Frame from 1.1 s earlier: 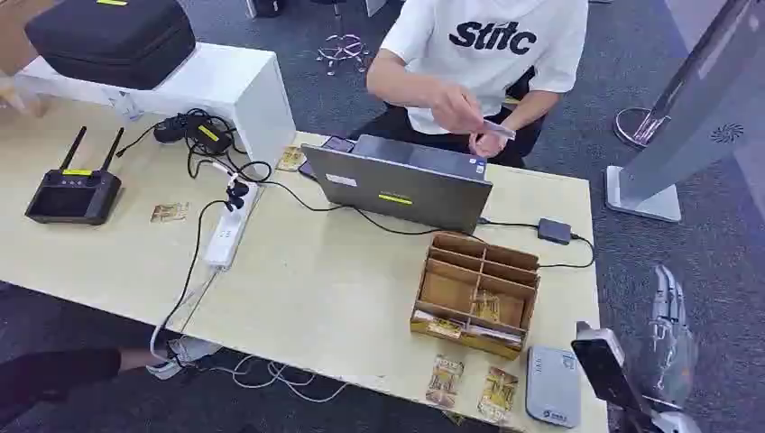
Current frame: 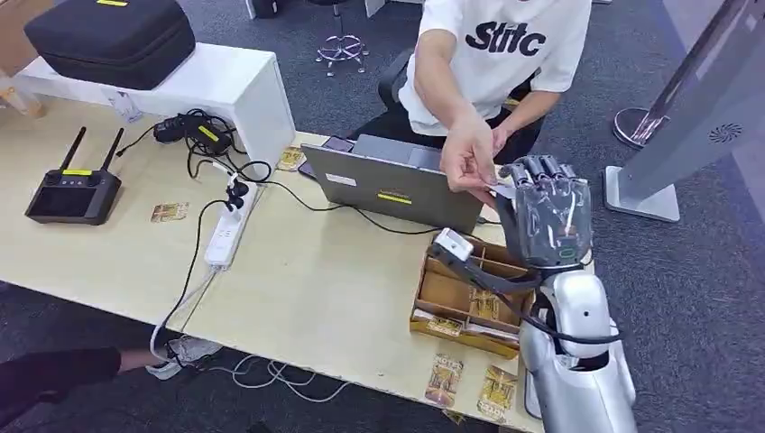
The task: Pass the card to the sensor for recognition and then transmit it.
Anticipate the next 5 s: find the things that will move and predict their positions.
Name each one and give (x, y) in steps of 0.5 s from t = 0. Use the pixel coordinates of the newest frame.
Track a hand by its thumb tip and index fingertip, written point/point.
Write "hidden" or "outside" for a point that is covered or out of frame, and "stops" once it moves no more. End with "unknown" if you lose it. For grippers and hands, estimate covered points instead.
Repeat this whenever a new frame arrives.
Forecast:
white ID card: (502, 190) (520, 214) (558, 279) (596, 344) (588, 369) (586, 357) (583, 287) (520, 187) (464, 107) (469, 128) (516, 182)
robot hand: (500, 196)/(508, 169) (517, 222)/(524, 205) (559, 292)/(570, 271) (601, 362)/(617, 336) (587, 380)/(599, 355) (583, 364)/(594, 343) (577, 292)/(594, 279) (514, 223)/(522, 195) (457, 218)/(470, 157) (450, 284)/(472, 197) (473, 359)/(483, 278)
human hand on the left: (491, 181)/(493, 194) (461, 167)/(457, 178) (402, 150)/(386, 161) (342, 133)/(314, 144) (338, 129)/(311, 141) (376, 96)/(362, 107) (477, 112)/(469, 131) (509, 171)/(493, 204) (454, 109)/(458, 129) (414, 113)/(408, 128) (299, 145)/(288, 151)
human hand on the right: (491, 139)/(489, 155) (484, 140)/(485, 156) (473, 142)/(478, 156) (461, 145)/(471, 157) (463, 144)/(470, 157) (466, 146)/(475, 159) (468, 150)/(479, 162) (463, 148)/(476, 160) (466, 139)/(476, 150) (486, 122)/(488, 130) (522, 178)/(535, 187)

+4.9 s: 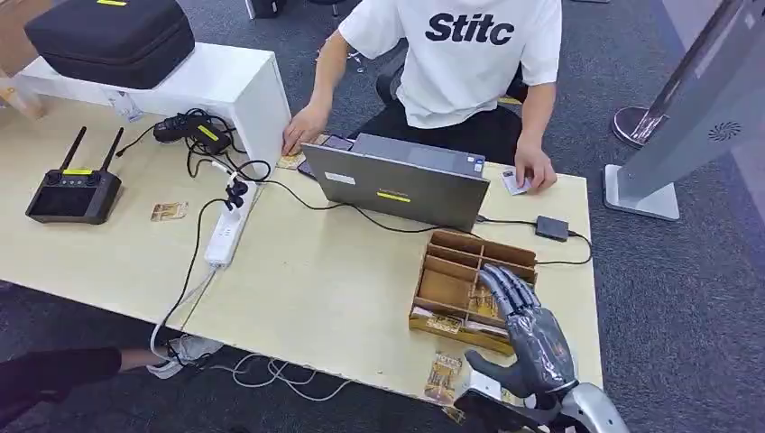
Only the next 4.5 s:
gold printed card: (485, 306) (485, 306) (485, 306) (487, 306) (494, 307) (504, 291) (491, 201) (484, 132) (513, 157) (522, 180)
gold printed card: (290, 158) (293, 147) (347, 124) (453, 106) (460, 115) (459, 117) hidden hidden hidden hidden
robot hand: (469, 354)/(483, 272) (482, 363)/(482, 287) (484, 356)/(481, 282) (488, 350)/(485, 287) (502, 320)/(502, 298) (518, 279)/(516, 261) (507, 187)/(504, 169) (507, 135)/(516, 114) (528, 120)/(574, 109) outside
human hand on the left: (299, 146)/(287, 152) (300, 135)/(291, 140) (347, 114)/(342, 119) (444, 100)/(441, 107) (450, 108)/(443, 117) (452, 106)/(442, 125) (470, 138)/(459, 160) (474, 154)/(478, 172) (500, 142)/(502, 153) (492, 139)/(488, 150)
human hand on the right: (520, 181)/(534, 188) (522, 155)/(535, 166) (500, 119)/(504, 133) (462, 104)/(450, 121) (464, 112)/(456, 122) (468, 115)/(461, 124) (472, 120)/(469, 131) (470, 121)/(464, 134) (475, 121)/(460, 137) (483, 124)/(478, 139)

